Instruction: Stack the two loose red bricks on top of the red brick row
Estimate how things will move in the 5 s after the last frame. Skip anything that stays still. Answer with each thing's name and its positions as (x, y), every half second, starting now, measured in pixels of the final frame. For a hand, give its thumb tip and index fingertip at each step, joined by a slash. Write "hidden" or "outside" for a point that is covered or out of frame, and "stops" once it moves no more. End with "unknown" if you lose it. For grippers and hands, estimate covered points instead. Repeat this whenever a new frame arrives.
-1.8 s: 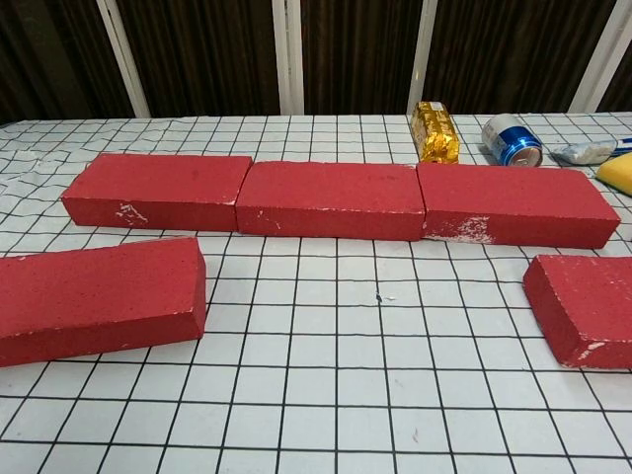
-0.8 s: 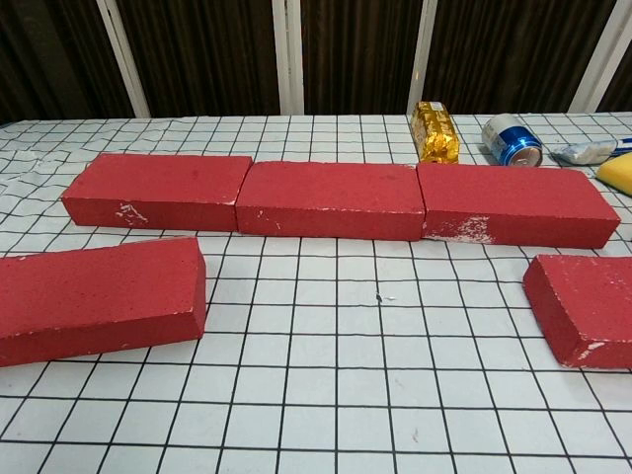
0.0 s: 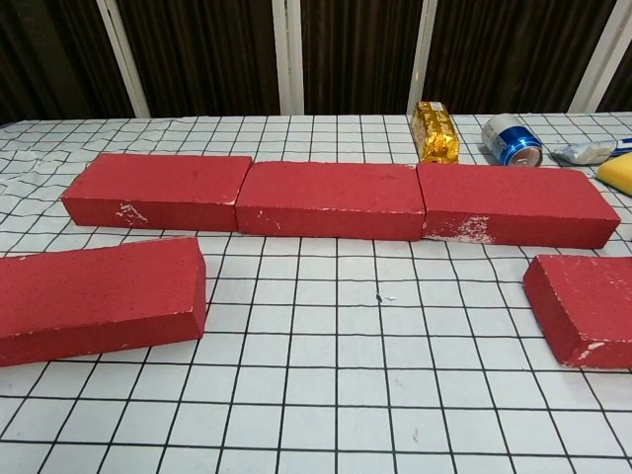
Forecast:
red brick with chipped edges: (630, 311) (630, 311) (630, 309) (630, 273) (598, 208) (496, 150) (452, 156) (449, 152) (453, 168) stops
right robot hand: outside outside (630, 347)/(614, 243) (630, 308)/(614, 212) (600, 239)/(575, 153) (501, 176)/(460, 105) (451, 177)/(421, 118) (446, 173)/(420, 116) (450, 187)/(424, 131) (448, 189)/(422, 133) (446, 190)/(420, 134)

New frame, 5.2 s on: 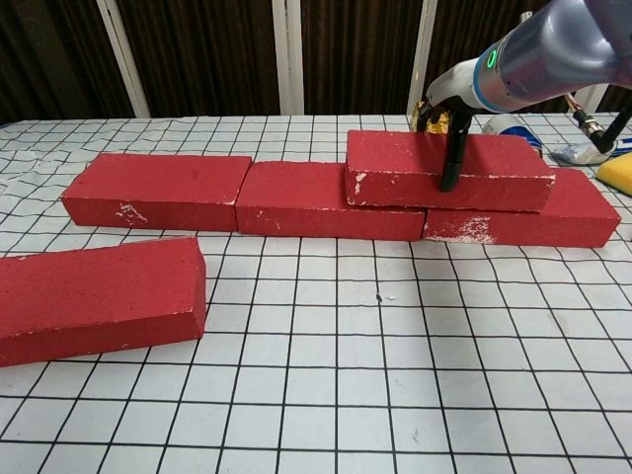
red brick: (69, 301) (69, 301) (69, 301) (69, 301) (69, 301) (69, 301) (69, 301) (69, 301) (71, 283) (96, 195) (143, 137)
left robot hand: outside outside outside outside outside (17, 318)/(83, 204) (30, 349)/(97, 236) (44, 355)/(106, 245) (50, 328)/(107, 232) (70, 234)/(129, 142) (114, 166)/(174, 91)
right robot hand: (445, 190)/(420, 133) (452, 178)/(425, 112) (500, 118)/(468, 32) outside outside outside outside outside outside outside outside

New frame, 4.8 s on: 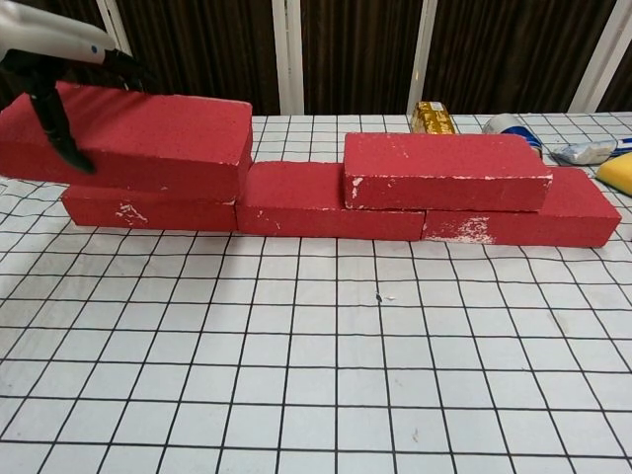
red brick: (122, 141) (174, 131) (211, 138) (227, 150) (236, 154) (243, 157) (247, 160) stops
left robot hand: (92, 170)/(156, 93) (148, 159)/(200, 88) (187, 163)/(233, 97) (204, 175)/(249, 110) (213, 180)/(257, 115) (220, 182)/(263, 119) (224, 185)/(266, 121) stops

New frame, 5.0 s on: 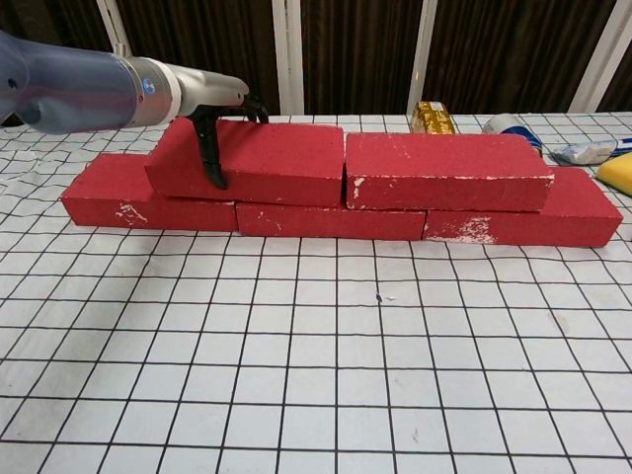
red brick with chipped edges: (448, 172) (448, 172) (448, 172) (448, 172) (448, 172) (448, 172) (448, 172) (454, 172) (460, 172) stops
red brick: (248, 162) (248, 164) (248, 165) (248, 165) (248, 165) (248, 165) (249, 165) (256, 165) (262, 165) stops
left robot hand: (224, 188)/(268, 123) (225, 182)/(268, 110) (205, 171)/(248, 92) (111, 152)/(159, 77) (86, 192)/(139, 132) (98, 212)/(150, 155) (108, 216)/(157, 157) (117, 216)/(165, 157) (122, 216)/(172, 156) (89, 195)/(140, 134) outside

